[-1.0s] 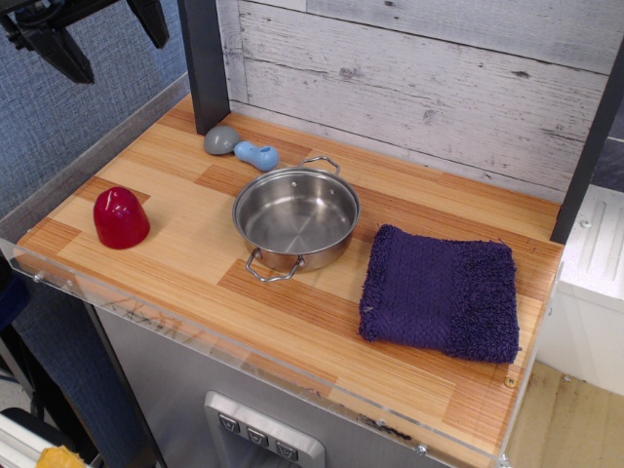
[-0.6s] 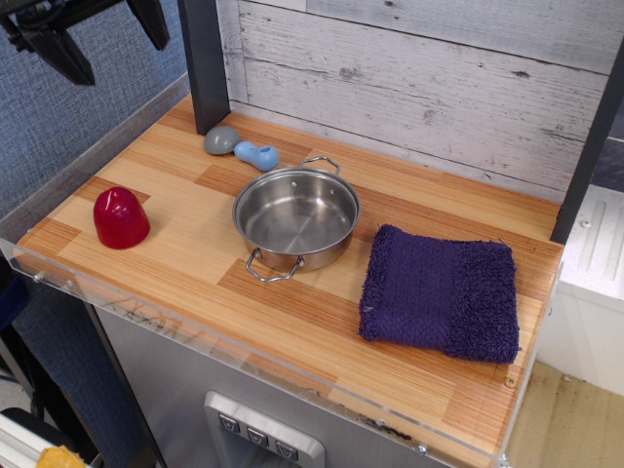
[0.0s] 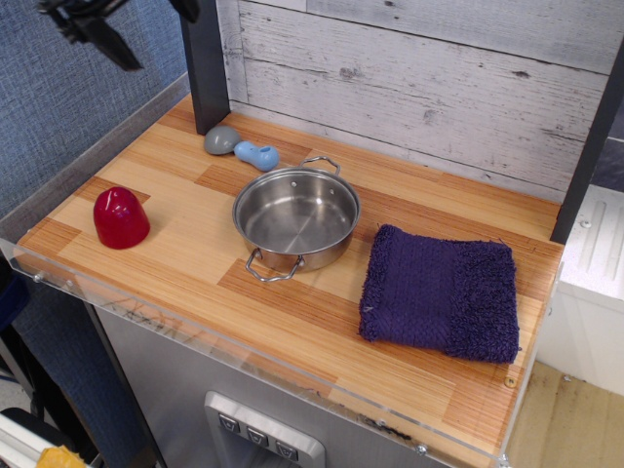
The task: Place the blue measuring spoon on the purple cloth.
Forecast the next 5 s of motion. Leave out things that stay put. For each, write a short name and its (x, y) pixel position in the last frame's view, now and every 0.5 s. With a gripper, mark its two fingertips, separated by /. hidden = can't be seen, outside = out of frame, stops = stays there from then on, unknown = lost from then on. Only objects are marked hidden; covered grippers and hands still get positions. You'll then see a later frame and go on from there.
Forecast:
blue and gray measuring spoon: (241, 149) (241, 149) (241, 149) (241, 149) (241, 149) (241, 150) (242, 151) (243, 131) (241, 62) (303, 60) (363, 87)
black robot gripper: (137, 68)/(194, 20) (187, 97)/(230, 48) (221, 124)/(258, 81) (234, 145)/(272, 108) (242, 167)/(279, 133) (239, 176)/(272, 146) (243, 175)/(264, 152) (244, 153)/(262, 135) (242, 88)/(262, 67) (298, 92)/(330, 72) (354, 123)/(394, 104)

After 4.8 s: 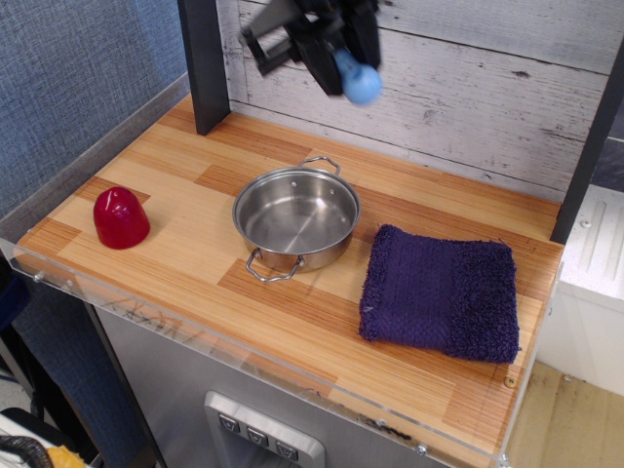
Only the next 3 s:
blue and gray measuring spoon: (340, 58) (398, 129) (439, 196) (453, 250) (455, 276) (446, 290) (431, 294)
purple cloth: (440, 294) (440, 294) (440, 294) (440, 295) (440, 296) (431, 299) (417, 304)
black robot gripper: (332, 95)/(371, 74) (385, 165)/(428, 148) (425, 230)/(470, 216) (441, 280)/(484, 267) (443, 308)/(484, 294) (433, 322)/(488, 303) (416, 327)/(493, 299)

